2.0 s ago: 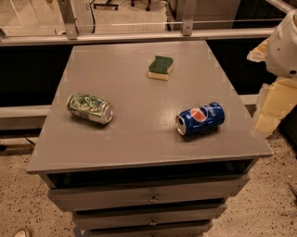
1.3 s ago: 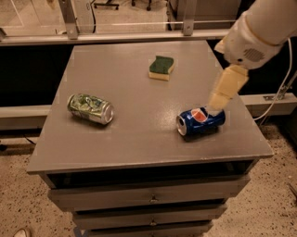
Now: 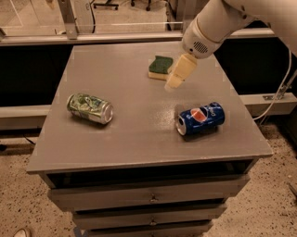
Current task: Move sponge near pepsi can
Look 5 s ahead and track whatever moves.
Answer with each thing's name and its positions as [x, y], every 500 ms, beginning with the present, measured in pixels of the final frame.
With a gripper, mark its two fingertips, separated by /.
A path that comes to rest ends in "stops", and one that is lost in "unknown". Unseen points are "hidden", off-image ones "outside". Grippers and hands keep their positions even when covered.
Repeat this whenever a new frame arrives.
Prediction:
robot gripper: [168, 89]/[183, 44] [155, 82]/[178, 45] [142, 75]/[173, 46] [134, 69]/[171, 47] [134, 66]/[174, 48] [133, 64]/[177, 50] [133, 62]/[180, 53] [132, 62]/[181, 55] [131, 63]/[180, 58] [133, 65]/[181, 60] [135, 67]/[180, 62]

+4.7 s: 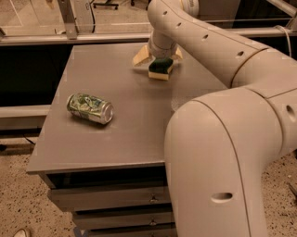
green and yellow sponge: [161, 68] [161, 68] [160, 68] [158, 68] [155, 69] [163, 62] [171, 56] [176, 62] [176, 73] [176, 82] [178, 87]
robot gripper: [133, 65]/[182, 60] [135, 68]/[179, 62] [138, 68]/[175, 64] [142, 68]/[170, 66] [145, 68]/[166, 68] [151, 62]/[172, 58] [156, 57]/[179, 49] [160, 64]/[183, 54] [160, 73]/[183, 64] [160, 81]/[183, 72] [162, 85]/[185, 76]

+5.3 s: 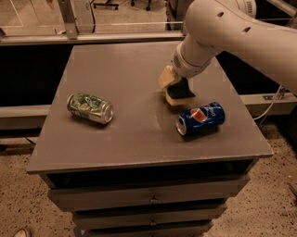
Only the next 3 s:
green and yellow sponge: [179, 91] [180, 93] [179, 98] stops
robot gripper: [163, 88]/[187, 79] [163, 91]/[189, 81] [156, 93]/[204, 75] [154, 93]/[206, 72] [160, 89]/[212, 66] [188, 69]/[234, 53] [213, 57]/[262, 49]

